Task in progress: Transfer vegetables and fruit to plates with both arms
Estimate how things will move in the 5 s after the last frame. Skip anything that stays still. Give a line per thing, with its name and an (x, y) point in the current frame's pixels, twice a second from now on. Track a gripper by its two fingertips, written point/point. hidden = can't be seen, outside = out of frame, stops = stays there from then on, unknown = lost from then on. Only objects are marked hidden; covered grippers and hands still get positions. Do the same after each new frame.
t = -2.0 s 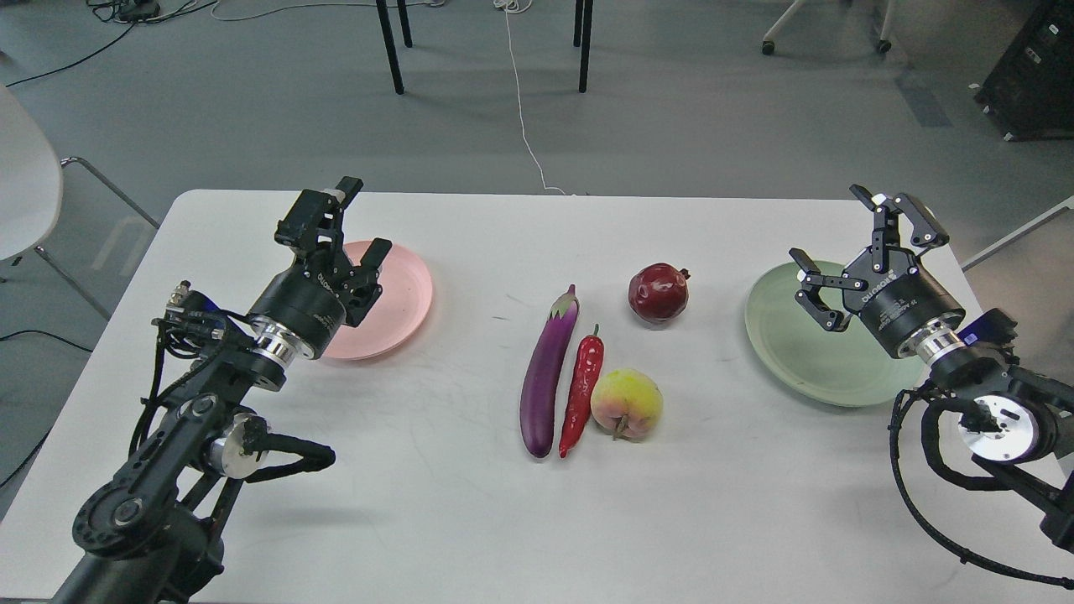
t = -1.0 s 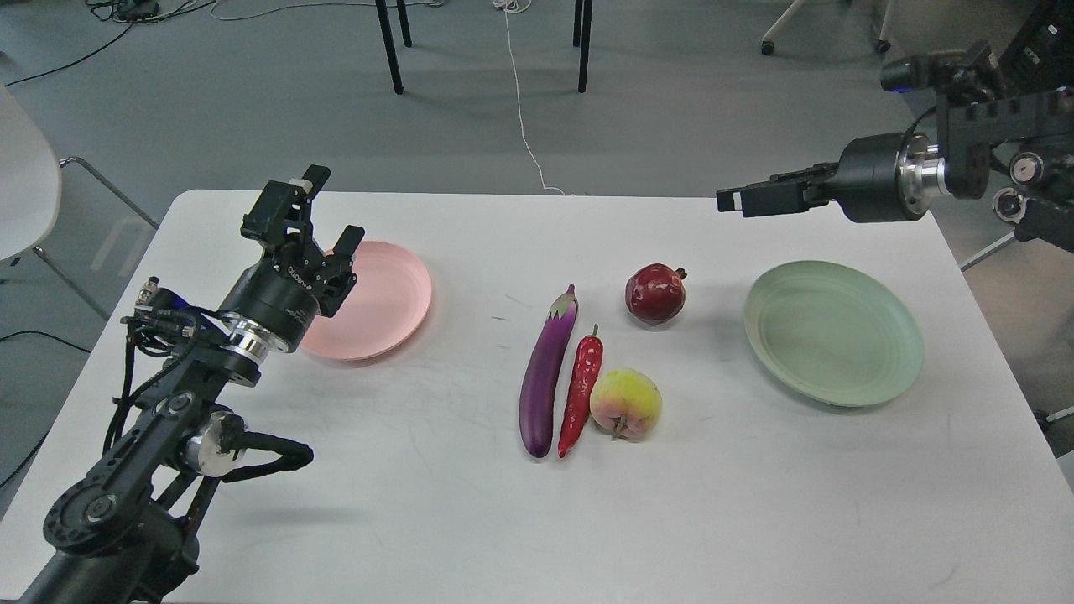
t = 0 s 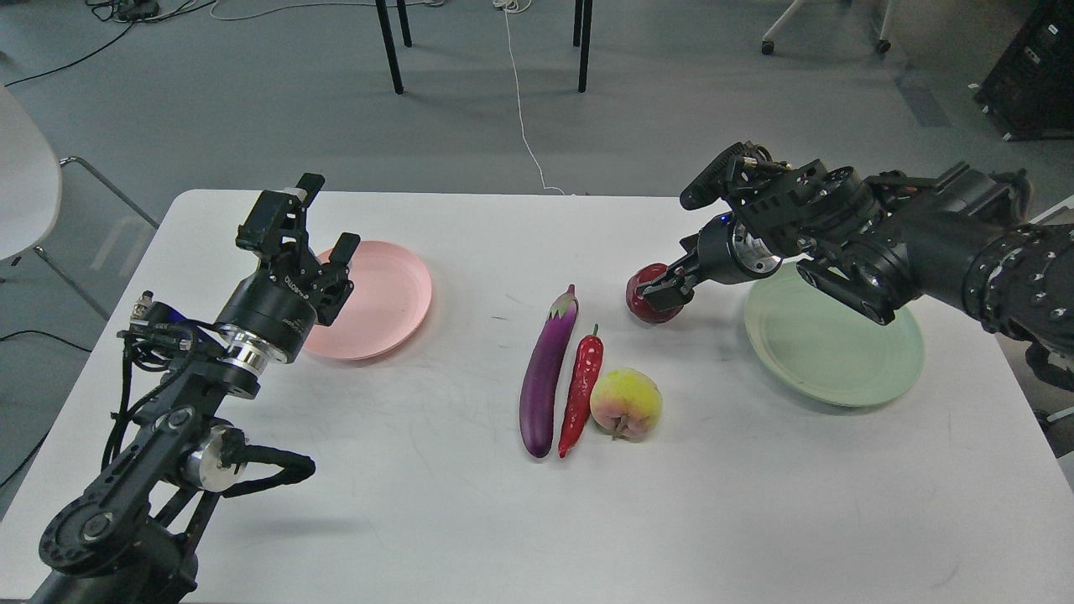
dark red pomegranate: (656, 294) (654, 294) (650, 292) (723, 277) (813, 267) (810, 285) (806, 298) (791, 305) hidden hidden hidden
robot's right gripper: (641, 294)/(682, 254) (627, 305)/(664, 264) (637, 307)/(654, 286) (694, 249)/(713, 227) (794, 278)/(817, 257) (791, 305)/(824, 275) (791, 314)/(834, 276) (738, 276)/(781, 239) (631, 365)/(664, 325) (612, 400)/(641, 355) (609, 414)/(638, 367)

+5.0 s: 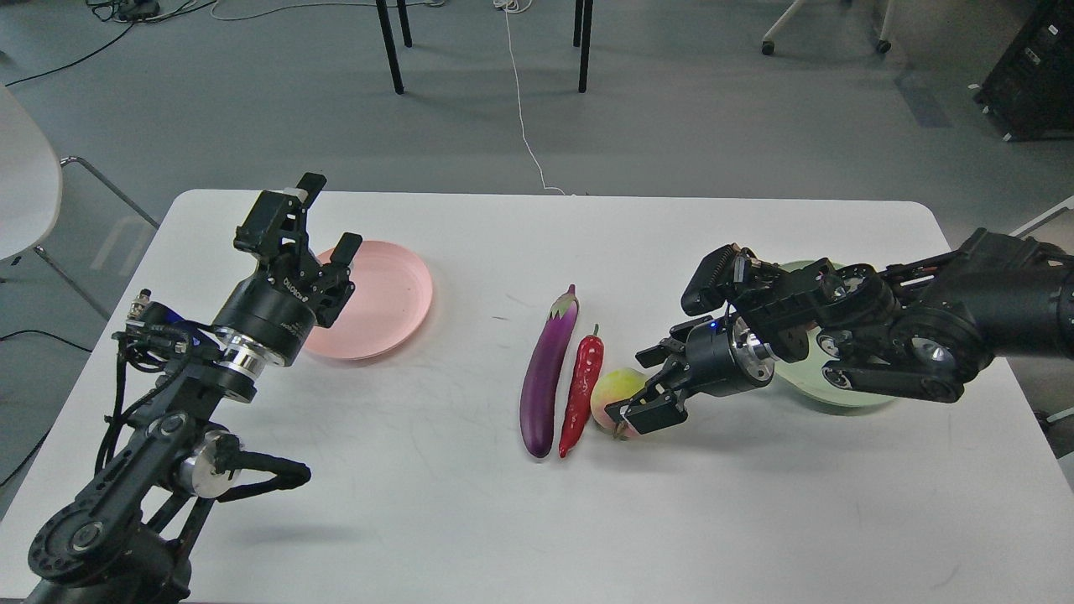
yellow-pink peach: (626, 404) (626, 404) (626, 396) (717, 288) (826, 313) (855, 338) (856, 369) stops
robot's left gripper: (325, 178)/(362, 234) (324, 178)/(361, 234) (324, 177)/(362, 232) (329, 174)/(367, 230) (357, 184)/(391, 239) (355, 182)/(390, 238) (353, 182)/(388, 238) (339, 179)/(371, 235) (365, 154)/(394, 205) (583, 289)/(544, 266) (587, 341)/(547, 295)
robot's right gripper: (609, 414)/(637, 367) (603, 415)/(629, 371) (610, 406)/(627, 379) (697, 297)/(718, 272) (808, 321)/(831, 294) (836, 353)/(863, 320) (833, 372)/(868, 327) (735, 258)/(780, 239) (726, 148)/(712, 212) (841, 141)/(780, 204) (931, 141)/(854, 200)

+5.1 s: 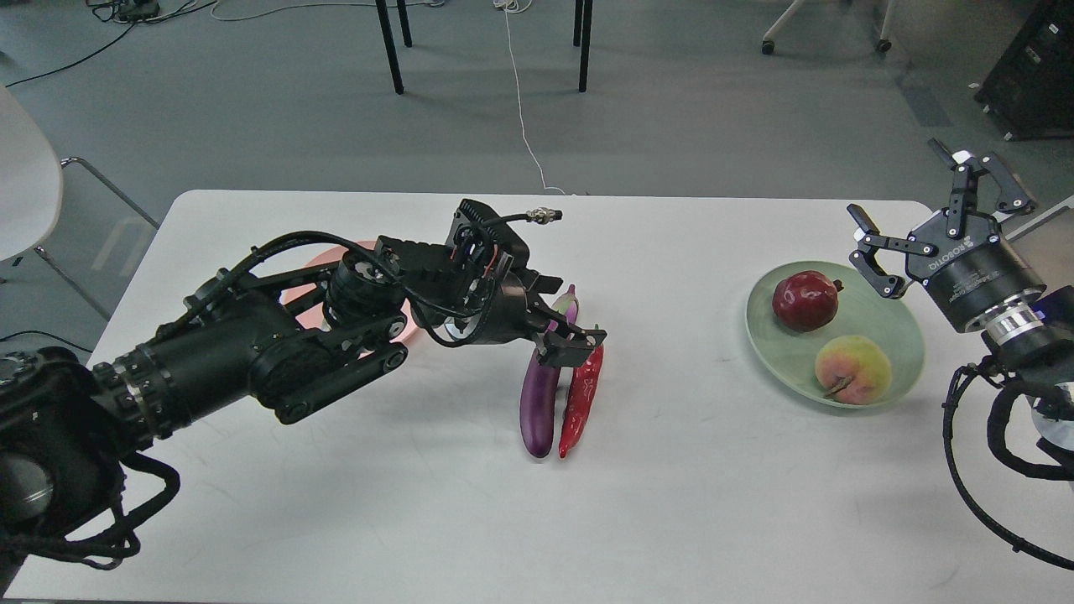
purple eggplant: (545, 372) (545, 373) (545, 374) (504, 349) (429, 304) (363, 279) (341, 283) (323, 280) stops
robot's left gripper: (596, 341)/(556, 295) (580, 373)/(539, 327) (562, 387)/(536, 361) (539, 374)/(534, 370) (451, 286)/(444, 283) (371, 294)/(355, 287) (356, 301)/(312, 284) (363, 279)/(306, 256) (524, 274)/(474, 237) (616, 381)/(567, 340) (620, 396)/(572, 354)
robot's right gripper: (932, 141)/(855, 201) (931, 147)/(855, 206) (930, 155)/(855, 213) (926, 162)/(851, 220) (918, 168)/(845, 226) (911, 175)/(840, 232) (909, 179)/(838, 235) (906, 180)/(835, 236) (904, 181)/(833, 238) (911, 189)/(841, 245) (912, 190)/(841, 246)

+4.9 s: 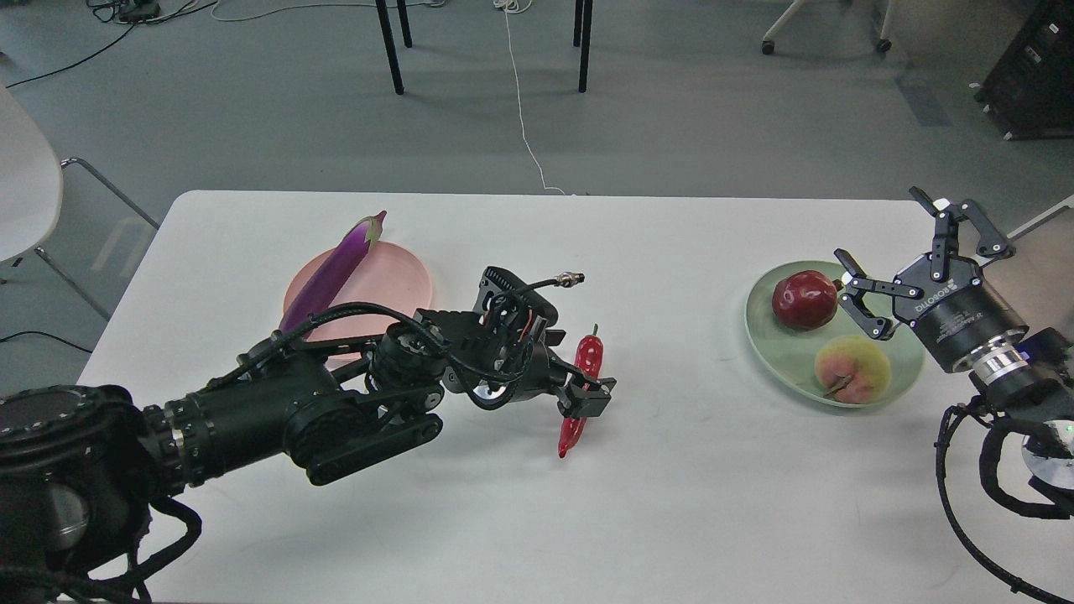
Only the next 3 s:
red chili pepper: (582, 391) (582, 391) (581, 381) (445, 310) (370, 302) (376, 309) (376, 312)
robot's left gripper: (612, 390)/(565, 347) (605, 387)/(571, 358) (599, 379)/(588, 369) (458, 305)/(446, 296) (405, 308)/(361, 277) (438, 282)/(387, 249) (567, 154)/(543, 206)

